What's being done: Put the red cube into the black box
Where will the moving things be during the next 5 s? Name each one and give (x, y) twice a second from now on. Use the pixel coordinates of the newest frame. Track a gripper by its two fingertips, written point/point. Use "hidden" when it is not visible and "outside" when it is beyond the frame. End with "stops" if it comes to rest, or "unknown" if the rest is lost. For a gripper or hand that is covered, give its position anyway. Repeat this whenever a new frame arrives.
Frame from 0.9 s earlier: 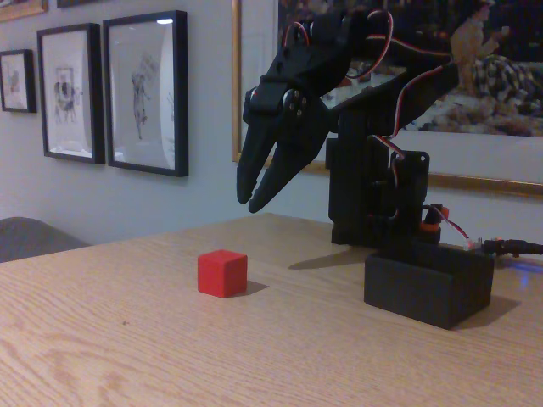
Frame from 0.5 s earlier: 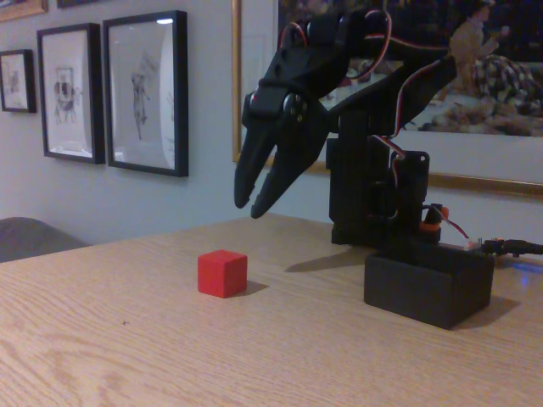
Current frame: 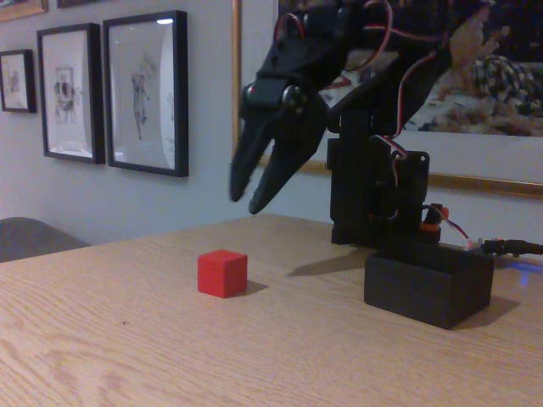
red cube: (222, 273) (222, 273) (222, 273) (222, 273) (259, 206) (330, 194) (412, 236) (425, 232) (429, 247) (433, 277) (429, 277)
black robot gripper: (235, 199)/(254, 212) (193, 209)/(242, 231) (200, 247)/(242, 253) (205, 279)/(240, 272) (250, 212)/(270, 209) (330, 204)/(336, 200) (420, 252)/(413, 244) (435, 250)/(422, 242) (438, 247)/(422, 239) (411, 240)/(396, 232) (337, 218)/(331, 216)

